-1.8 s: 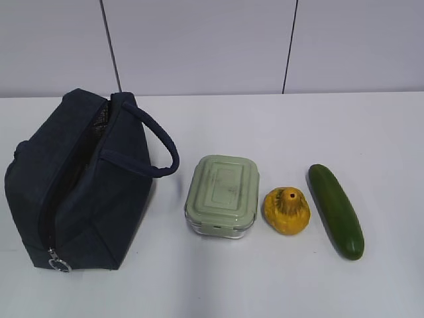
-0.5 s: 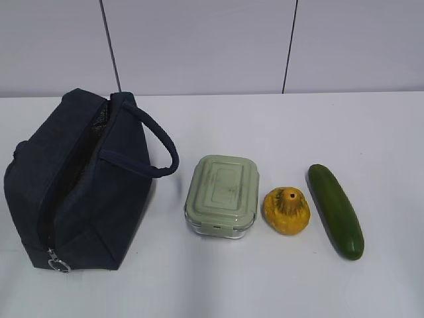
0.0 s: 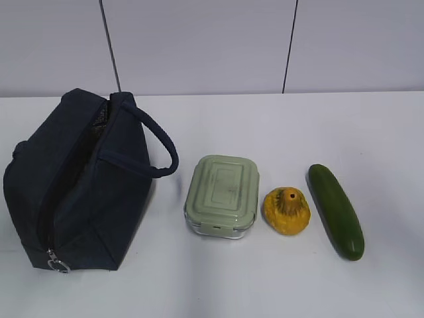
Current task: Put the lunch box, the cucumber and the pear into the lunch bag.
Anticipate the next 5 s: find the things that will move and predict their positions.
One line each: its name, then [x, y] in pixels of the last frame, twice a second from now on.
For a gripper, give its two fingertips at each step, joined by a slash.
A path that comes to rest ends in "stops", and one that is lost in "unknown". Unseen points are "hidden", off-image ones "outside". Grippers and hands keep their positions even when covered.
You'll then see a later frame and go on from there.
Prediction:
green cucumber: [336, 211] [336, 211] [336, 211] [336, 211] [336, 211] [330, 175] [231, 94] [99, 77] [72, 105] hidden hidden
robot's left gripper: outside [10, 167]/[33, 170] [32, 175]/[38, 176] [35, 171]/[35, 171] [34, 171]/[34, 171] stops
robot's right gripper: outside [389, 152]/[419, 148] [358, 137]/[385, 131] [327, 137]/[363, 130] [316, 192]/[349, 186] [322, 198]/[344, 193] [218, 49]/[239, 57] [54, 54]/[84, 62] [47, 100]/[88, 95] [123, 59]/[159, 58] [260, 118]/[291, 109]

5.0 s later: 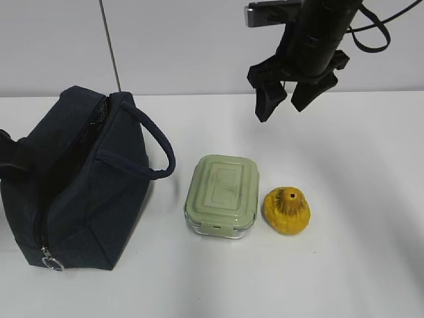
yellow pear: [287, 211] [287, 211] [287, 211] [284, 197] [251, 153] [107, 57] hidden hidden hidden hidden hidden
robot's right gripper: [260, 118]/[291, 109] [276, 194]/[305, 182] [277, 208]/[303, 197] [284, 203]/[294, 199] [277, 148]/[285, 145] [106, 62]/[115, 61] [104, 154]/[111, 150] [100, 136]/[127, 125] [243, 147]/[257, 147] [258, 179]/[275, 192] [243, 183]/[261, 200]

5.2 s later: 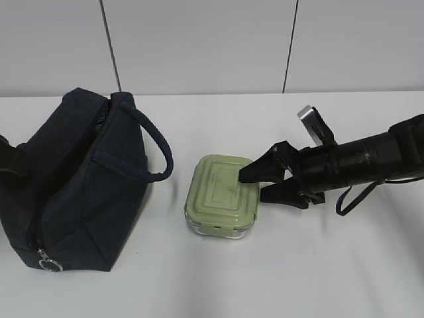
green-lidded lunch box: [222, 196] [222, 195] [226, 176] [210, 115] [146, 64] [91, 76] [70, 76] [74, 106] [66, 99] [70, 103] [92, 112]
robot's right gripper: [240, 177]/[257, 194] [231, 185]/[247, 200] [234, 187]/[244, 197] [242, 105]/[251, 117] [120, 46]/[140, 52] [91, 71]/[111, 76] [76, 40]/[97, 48] [84, 94]/[103, 95] [89, 92]/[107, 91] [85, 83]/[104, 81] [126, 114]/[141, 107]

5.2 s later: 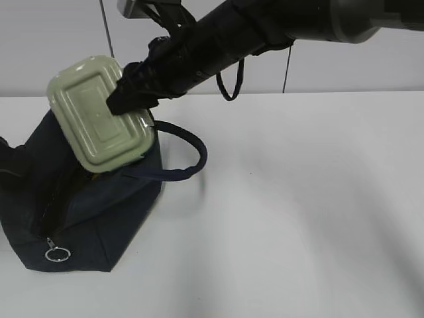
dark blue lunch bag: [79, 184] [78, 186] [78, 185] [77, 184] [77, 184] [77, 183] [107, 176] [161, 169] [172, 171] [174, 172] [175, 172]
green-lidded lunch box: [101, 114] [66, 132] [83, 152] [82, 164] [81, 172] [80, 174] [111, 179] [166, 183] [174, 184] stops
robot's left gripper: [27, 181]/[27, 181] [26, 181]/[26, 181] [27, 181]/[27, 181] [28, 180]/[28, 180] [28, 179]/[28, 179] [28, 180]/[28, 180] [38, 161]/[38, 161] [127, 152]/[127, 152] [128, 155]/[137, 157] [116, 126]/[134, 130] [114, 119]/[132, 122]
robot's right gripper: [114, 104]/[132, 98] [77, 124]/[98, 118] [93, 142]/[111, 132] [81, 154]/[111, 139] [107, 121]/[138, 109] [124, 168]/[148, 158] [155, 131]/[156, 131] [219, 143]/[219, 143] [198, 137]/[215, 136] [186, 121]/[209, 119] [162, 94]/[186, 99]

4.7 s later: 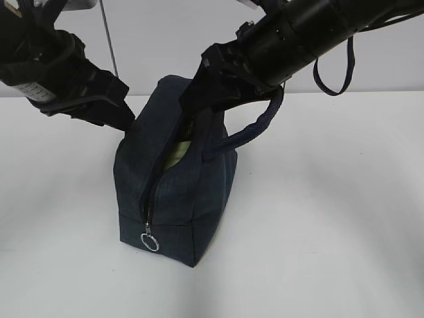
robot's left gripper: [114, 120]/[132, 124] [114, 119]/[132, 122] [114, 119]/[132, 122] [113, 121]/[131, 125] [95, 123]/[112, 127] [78, 105]/[96, 109] [76, 105]/[94, 110] stops
robot's right gripper: [183, 109]/[207, 109] [149, 78]/[173, 87] [155, 86]/[178, 93] [171, 63]/[194, 68] [238, 118]/[256, 110] [209, 153]/[228, 148] [181, 226]/[197, 209] [177, 257]/[192, 239] [174, 262]/[190, 242] [150, 299]/[164, 279] [147, 269]/[171, 248]

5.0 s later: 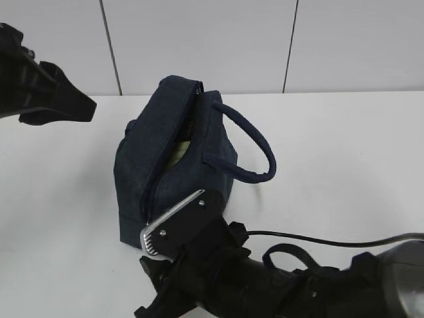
robot's left gripper: [77, 107]/[93, 111] [77, 106]/[93, 111] [77, 106]/[93, 111] [77, 106]/[93, 111] [77, 106]/[93, 111] [77, 106]/[93, 111] [77, 106]/[93, 111] [79, 104]/[95, 108] [84, 164]/[98, 172] [105, 179]/[116, 192] [119, 204]/[129, 218]
robot's right gripper: [147, 269]/[171, 248] [139, 270]/[163, 249] [136, 268]/[157, 251] [142, 260]/[156, 249] [146, 251]/[153, 245] [151, 257]/[152, 257] [146, 254]/[147, 253] [143, 193]/[144, 192] [141, 164]/[141, 164] stops

